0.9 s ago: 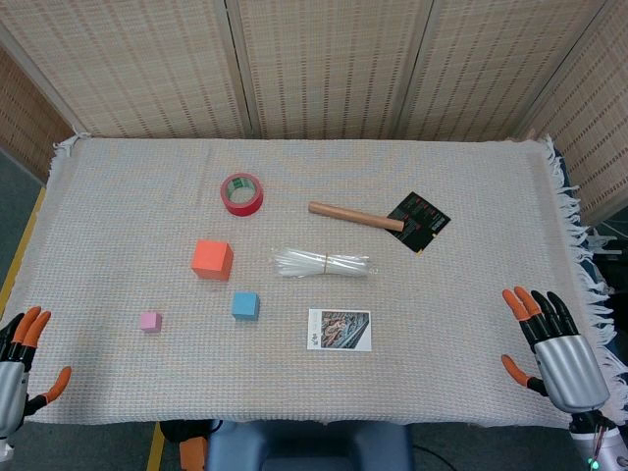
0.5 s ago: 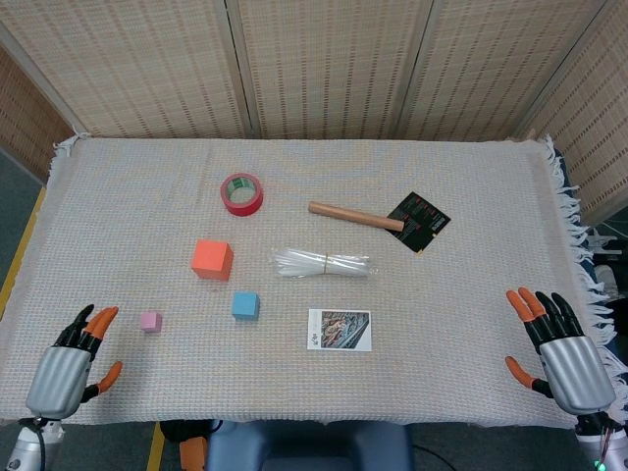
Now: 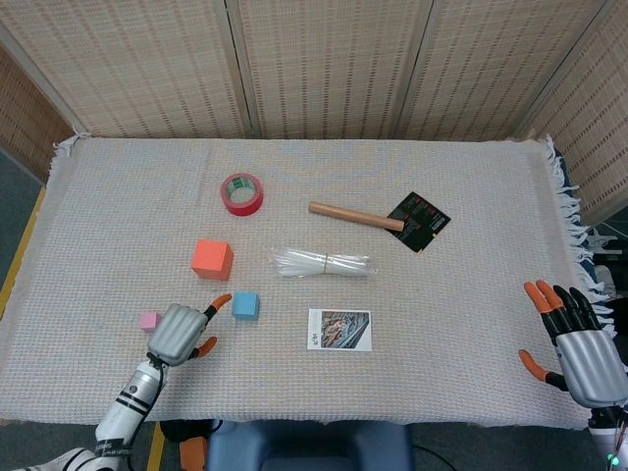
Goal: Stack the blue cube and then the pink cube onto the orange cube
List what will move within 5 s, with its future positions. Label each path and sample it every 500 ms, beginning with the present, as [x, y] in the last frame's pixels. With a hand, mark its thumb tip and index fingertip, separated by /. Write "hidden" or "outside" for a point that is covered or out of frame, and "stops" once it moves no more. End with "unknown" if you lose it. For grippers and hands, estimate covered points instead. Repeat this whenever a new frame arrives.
blue cube: [245, 306] [245, 306] [244, 305] [215, 270] [201, 251] [204, 249] stops
left robot hand: [214, 339]/[230, 296] [237, 319]/[252, 285] [234, 316]/[246, 289] [205, 283]/[215, 254] [192, 262]/[203, 235] [195, 260]/[207, 233] [196, 261]/[209, 233] [196, 266]/[212, 230] [168, 310]/[178, 271] [150, 335]/[154, 299] [149, 332]/[150, 309]
right robot hand: [520, 351]/[526, 284] [522, 351]/[526, 284] [520, 354]/[523, 285] [519, 351]/[522, 285] [515, 350]/[518, 284] [517, 349]/[520, 283] [514, 348]/[517, 283] [515, 350]/[517, 285] [511, 355]/[512, 288] stops

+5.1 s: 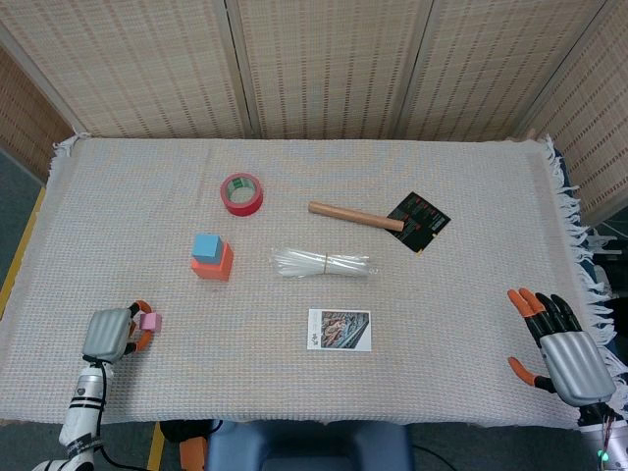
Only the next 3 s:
pink cube: [151, 322] [147, 314] [169, 266] [203, 242] stops
left robot hand: [149, 332]/[149, 311] [146, 325]/[146, 304] [166, 276]/[169, 255] [200, 252]/[206, 232] [199, 250]/[204, 230] [198, 250]/[208, 223] [198, 252]/[210, 221]
right robot hand: [510, 358]/[509, 290] [511, 357]/[511, 290] [508, 354]/[508, 288] [521, 350]/[526, 283] stops

